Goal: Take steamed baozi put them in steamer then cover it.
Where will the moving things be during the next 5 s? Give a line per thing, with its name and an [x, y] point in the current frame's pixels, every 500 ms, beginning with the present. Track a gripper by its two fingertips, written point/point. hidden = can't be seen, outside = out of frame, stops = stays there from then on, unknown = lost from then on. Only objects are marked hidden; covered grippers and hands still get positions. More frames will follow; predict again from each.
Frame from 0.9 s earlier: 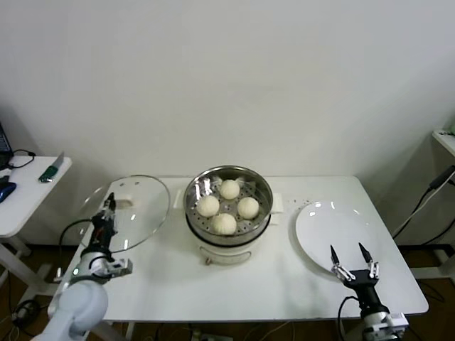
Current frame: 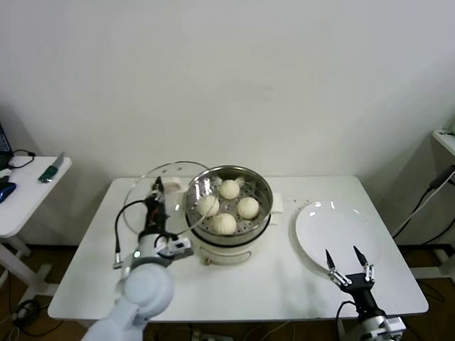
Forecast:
glass lid with white handle: [171, 199] [198, 198] [225, 197] [229, 199] stops
robot's left gripper: [157, 175]/[158, 177] [202, 175]/[203, 176] [224, 171]/[224, 173] [225, 175]/[225, 177] [221, 177]/[222, 179] [223, 175]/[223, 181] [219, 172]/[224, 191] [173, 174]/[195, 192] [130, 200]/[162, 209] [118, 239]/[150, 241] [130, 256]/[161, 256]
robot's right gripper: [351, 248]/[323, 252] [354, 249]/[326, 253] [359, 251]/[331, 254] [361, 251]/[333, 254] [360, 252]/[332, 255] [359, 252]/[331, 255] [356, 251]/[328, 255] [351, 251]/[324, 253] [355, 249]/[327, 249] stops

